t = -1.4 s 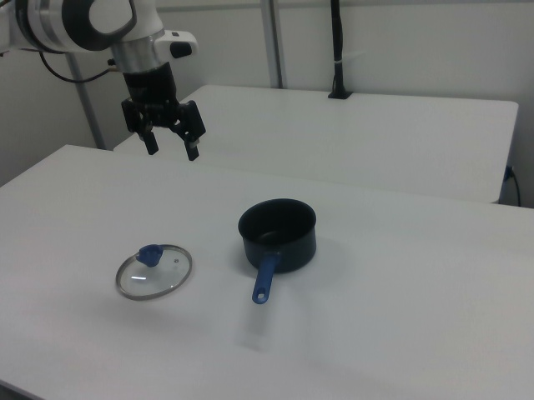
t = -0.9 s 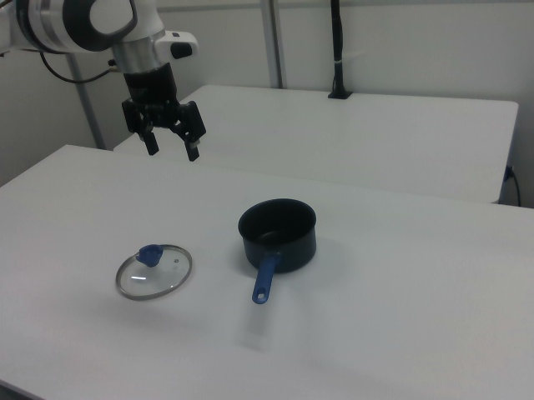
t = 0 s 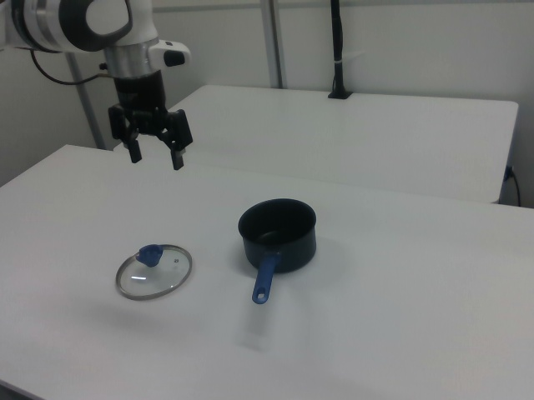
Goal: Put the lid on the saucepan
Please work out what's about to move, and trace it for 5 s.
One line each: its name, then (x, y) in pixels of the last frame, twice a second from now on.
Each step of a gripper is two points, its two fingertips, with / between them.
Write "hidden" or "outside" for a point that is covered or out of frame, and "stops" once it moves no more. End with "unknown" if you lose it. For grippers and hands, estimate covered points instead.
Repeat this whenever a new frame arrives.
glass lid with blue knob: (154, 271) (154, 271) (154, 271) (154, 271) (154, 271) (154, 271) (154, 271) (154, 271) (154, 272) (155, 263) (155, 245)
gripper: (179, 168)/(141, 162) (143, 185)/(102, 181) (147, 199)/(108, 194) (150, 224)/(112, 219) (156, 240)/(121, 235) (160, 248)/(124, 243) (161, 253)/(126, 249) (166, 259)/(132, 256) (164, 264)/(142, 263) (164, 262)/(142, 261) (163, 244)/(140, 244)

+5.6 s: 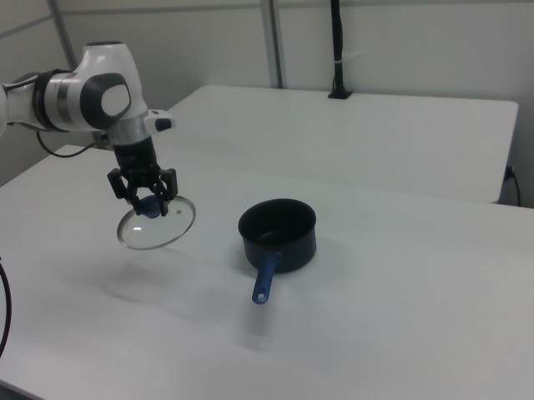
glass lid with blue knob: (156, 222) (174, 207) (192, 195) (214, 192) (241, 193) (262, 196) (265, 203) (266, 208) (269, 210) stops
gripper: (165, 215)/(142, 215) (179, 199)/(156, 198) (202, 190)/(179, 188) (217, 188)/(194, 187) (251, 191)/(229, 189) (269, 193)/(247, 189) (273, 198)/(251, 193) (275, 203)/(253, 197) (278, 205)/(257, 199) stops

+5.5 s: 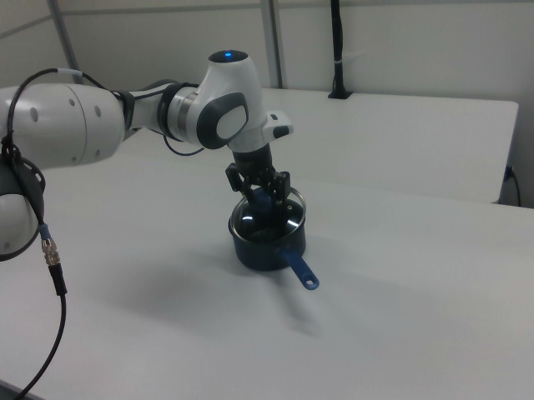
glass lid with blue knob: (268, 214) (265, 215) (263, 216) (260, 217) (256, 219) stops
gripper: (277, 211)/(255, 207) (275, 212)/(253, 208) (271, 213)/(250, 209) (267, 215)/(246, 211) (265, 214)/(244, 209) (264, 216)/(243, 210) (264, 216)/(240, 210) (268, 215)/(236, 205) (267, 187)/(233, 180) (211, 162)/(173, 157) (211, 164)/(172, 158)

